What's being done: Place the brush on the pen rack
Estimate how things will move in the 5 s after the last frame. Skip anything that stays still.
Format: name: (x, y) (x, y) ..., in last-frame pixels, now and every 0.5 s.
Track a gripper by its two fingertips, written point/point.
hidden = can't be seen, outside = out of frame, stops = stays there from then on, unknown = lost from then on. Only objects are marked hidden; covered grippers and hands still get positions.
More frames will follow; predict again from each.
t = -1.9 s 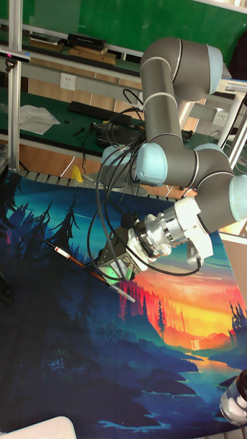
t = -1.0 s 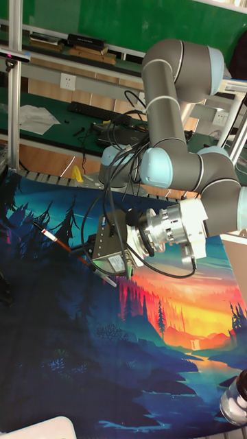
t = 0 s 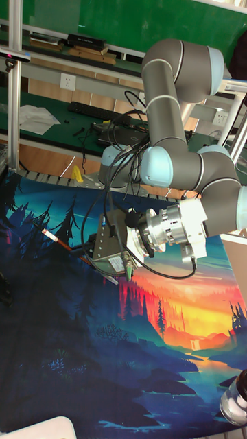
brown calligraphy brush with clear cap: (76, 253) (72, 251) (68, 248) (70, 248) (87, 257) (94, 261) (101, 265) (92, 256) (73, 239) (70, 233) (67, 228)
black two-finger gripper: (71, 253)/(74, 250) (68, 251)/(71, 248) (65, 249)/(68, 246) (67, 249)/(70, 246) (83, 257)/(85, 253) (90, 261)/(92, 257) (96, 265)/(99, 261) (88, 256)/(90, 253) (69, 239)/(72, 236) (66, 233)/(69, 230) (63, 228)/(66, 224)

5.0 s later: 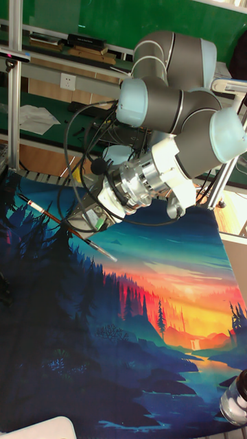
brown calligraphy brush with clear cap: (67, 228) (63, 235) (59, 242) (54, 242) (49, 238) (44, 234) (51, 244) (57, 252) (55, 248) (51, 239) (46, 230)
black two-finger gripper: (63, 228)/(66, 224) (59, 235)/(62, 231) (55, 242)/(57, 238) (49, 242)/(52, 238) (43, 237)/(46, 233) (38, 233)/(41, 230) (45, 244)/(48, 240) (51, 252)/(54, 248) (51, 248)/(53, 245) (45, 239)/(48, 235) (39, 229)/(42, 225)

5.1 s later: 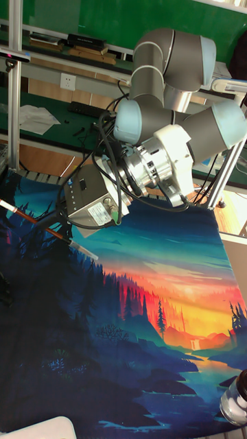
brown calligraphy brush with clear cap: (46, 228) (46, 232) (46, 235) (45, 237) (45, 238) (44, 239) (44, 240) hidden hidden hidden hidden
black two-finger gripper: (38, 227)/(41, 223) (38, 230)/(41, 226) (37, 233)/(40, 230) (36, 236)/(39, 232) (35, 236)/(38, 232) (33, 237)/(36, 233) (32, 237)/(35, 233) (31, 239)/(35, 234) (39, 241)/(43, 236) (81, 243)/(87, 241) (106, 248)/(113, 248)

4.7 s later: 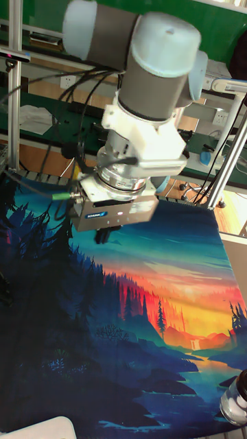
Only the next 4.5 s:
black two-finger gripper: (98, 243)/(104, 243) (112, 251)/(118, 252) (125, 259)/(132, 260) (130, 269)/(137, 271) (126, 284)/(132, 286) (115, 304)/(122, 306) (110, 316)/(117, 318) (110, 316)/(118, 318) (111, 314)/(119, 317) (114, 310)/(122, 312)

